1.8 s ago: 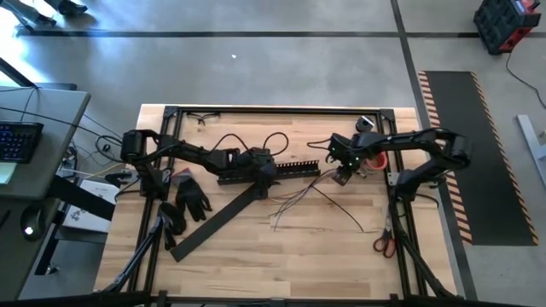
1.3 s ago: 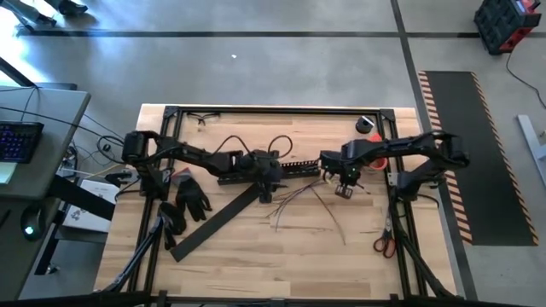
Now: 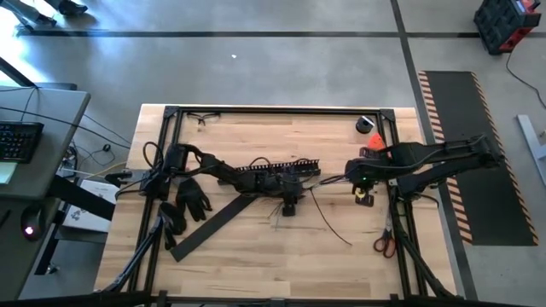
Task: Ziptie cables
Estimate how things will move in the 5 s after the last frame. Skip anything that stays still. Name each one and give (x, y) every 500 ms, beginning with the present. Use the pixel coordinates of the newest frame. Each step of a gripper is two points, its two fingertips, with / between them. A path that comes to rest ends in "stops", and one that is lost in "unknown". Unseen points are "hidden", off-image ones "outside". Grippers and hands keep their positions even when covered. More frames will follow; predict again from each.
bundle of thin colored wires: (311, 187) (295, 180) (280, 174) (264, 168) (266, 168) (264, 170) (269, 174) (272, 177) stops
black zip tie: (326, 219) (305, 215) (284, 210) (264, 206) (274, 205) (266, 198) (276, 202) (283, 204) stops
robot's left gripper: (304, 189)/(304, 195) (290, 176)/(290, 176) (237, 170)/(237, 170) (235, 170)/(235, 170) (239, 175)/(239, 175) (236, 171)/(236, 176) (242, 174)/(242, 179) (254, 171)/(254, 175) (242, 165)/(244, 169) (224, 184)/(226, 187) (221, 187)/(223, 189)
robot's right gripper: (352, 182)/(352, 182) (345, 174)/(345, 174) (309, 171)/(309, 171) (303, 161)/(303, 161) (305, 157)/(305, 157) (303, 164)/(303, 164) (308, 166)/(306, 158) (301, 185)/(298, 175) (287, 197)/(283, 187) (257, 220)/(250, 209) (235, 227)/(225, 213)

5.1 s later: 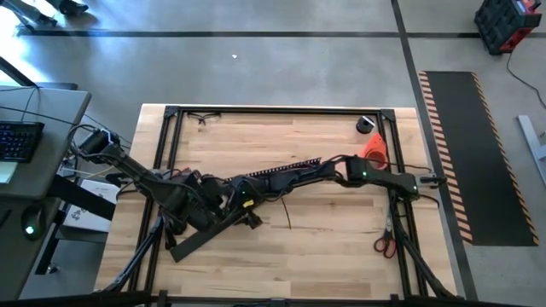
black slotted cable duct: (272, 177) (276, 177) (285, 179) (290, 179) (295, 180) (299, 180) stops
flat black duct cover: (218, 224) (218, 224) (228, 223) (238, 227) (248, 231) (258, 235) (282, 233) (288, 231) (288, 230) (287, 228) (289, 216)
bundle of thin colored wires: (272, 177) hidden hidden hidden hidden (300, 181) stops
black zip tie: (284, 205) (289, 202) (301, 204) (307, 205) (313, 206) (318, 207) (317, 205) (313, 204) (307, 205) (305, 206) hidden
robot's left gripper: (223, 188)/(224, 191) (228, 191)/(230, 194) (230, 191)/(232, 193) (231, 188)/(232, 190) (231, 187)/(233, 190) (231, 187)/(233, 189) (234, 186)/(235, 189) (236, 186)/(238, 188) (243, 189)/(244, 192) (250, 193)/(252, 195) (251, 191)/(253, 193)
robot's right gripper: (234, 224)/(225, 210) (244, 217)/(237, 205) (254, 219)/(250, 210) (259, 218)/(255, 210) (262, 222)/(261, 220) (285, 228)/(285, 228) (306, 224)/(306, 223) (306, 236)/(300, 220) (294, 236)/(290, 219) (293, 231)/(290, 220) (296, 226)/(294, 215)

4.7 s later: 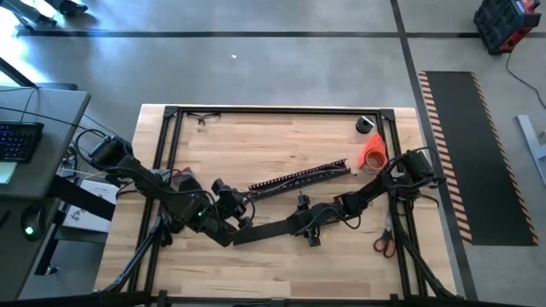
flat black duct cover: (286, 228) (291, 208) (296, 189) (299, 177) stops
robot's left gripper: (251, 192)/(253, 195) (250, 189)/(252, 192) (246, 183)/(247, 185) (247, 175)/(247, 175) (253, 173)/(253, 173) (255, 177)/(255, 177) stops
robot's right gripper: (292, 230)/(290, 219) (299, 222)/(296, 211) (304, 190)/(302, 178) (304, 178)/(300, 168) (302, 176)/(299, 166) (306, 178)/(302, 168) (306, 178)/(302, 168) (307, 180)/(302, 170) (308, 179)/(304, 170) (306, 176)/(302, 166) (306, 172)/(302, 162)

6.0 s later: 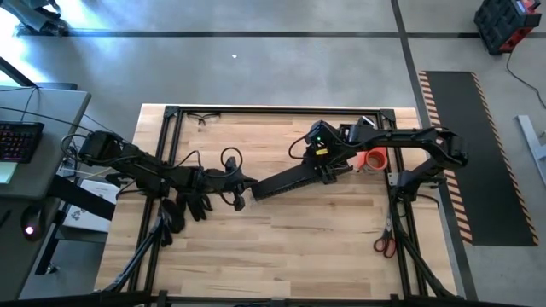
black slotted cable duct: (302, 180) (303, 179) (304, 179) (303, 178) (302, 178) (302, 178) (302, 187) (299, 197) (299, 197) (299, 197) (299, 203)
flat black duct cover: (301, 175) (303, 173) (303, 173) (299, 168) (290, 157) (288, 155) (288, 155) (288, 155) (288, 155) (285, 160) (283, 178)
bundle of thin colored wires: (302, 181) (303, 180) (304, 180) (303, 179) (302, 180) (302, 180) (302, 189) (300, 200) (300, 200) (300, 200) (300, 206)
black zip tie: hidden hidden hidden hidden hidden (294, 155) (293, 164) (290, 174) (292, 174) (292, 174) (288, 183)
robot's right gripper: (307, 175)/(303, 165) (309, 175)/(305, 165) (309, 177)/(305, 167) (305, 173)/(305, 173) (302, 167)/(301, 165) (309, 155)/(309, 147) (303, 180)/(302, 172) (287, 165)/(285, 155) (285, 165)/(281, 149) (288, 172)/(285, 158) (283, 193)/(283, 179)

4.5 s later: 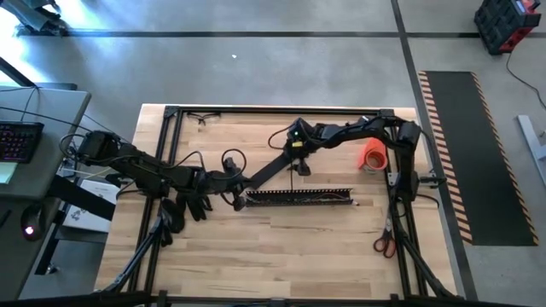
black slotted cable duct: (299, 197) (299, 203) (299, 213) (299, 217) stops
flat black duct cover: (285, 160) (283, 178) (282, 191) (282, 194) (282, 195) (281, 194) (282, 189) (287, 180) (301, 172) (300, 210) (297, 219)
bundle of thin colored wires: (300, 200) (300, 206) (299, 214) (299, 219) stops
black zip tie: (292, 174) (288, 183) (285, 195) (283, 202) (282, 205) (282, 205) (282, 205) (283, 205) (283, 206) (295, 231) (285, 248)
robot's left gripper: (255, 181)/(255, 181) (253, 191)/(253, 191) (252, 194)/(252, 194) (252, 194)/(252, 194) (252, 190)/(252, 190) (252, 190)/(252, 190) (253, 184)/(253, 184) (248, 177)/(248, 177) (238, 182)/(238, 182) (240, 198)/(240, 198) (249, 216)/(249, 216)
robot's right gripper: (288, 172)/(285, 158) (283, 193)/(283, 179) (278, 201)/(278, 187) (277, 201)/(270, 188) (273, 209)/(267, 197) (268, 204)/(265, 194) (267, 199)/(264, 189) (274, 187)/(272, 176) (290, 175)/(289, 162) (304, 218)/(299, 206) (288, 227)/(284, 215)

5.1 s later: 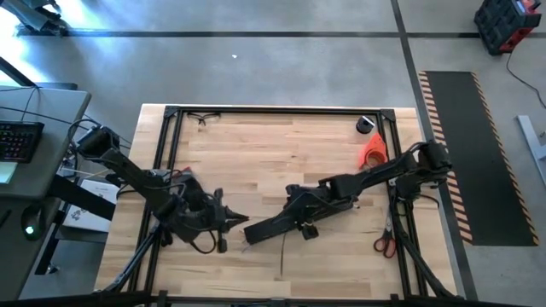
flat black duct cover: (296, 219) (296, 220) (297, 220) (294, 207) (284, 180) (282, 175) (282, 175) (282, 175) (282, 176) (284, 179) (285, 182)
black zip tie: (282, 251) (315, 251) (311, 251) stops
robot's left gripper: (249, 218)/(249, 218) (254, 225)/(254, 225) (256, 227)/(256, 227) (257, 227)/(257, 227) (257, 227)/(257, 227) (259, 215)/(259, 215) (260, 195)/(260, 195) (260, 180)/(260, 180) (254, 188)/(254, 188) (253, 190)/(253, 190) (253, 196)/(253, 196)
robot's right gripper: (287, 226)/(283, 215) (287, 230)/(283, 218) (285, 229)/(281, 218) (287, 228)/(282, 217) (285, 223)/(284, 220) (287, 209)/(283, 200) (281, 184)/(277, 174) (265, 182)/(261, 171) (268, 187)/(266, 176) (264, 182)/(261, 170) (271, 192)/(265, 180)

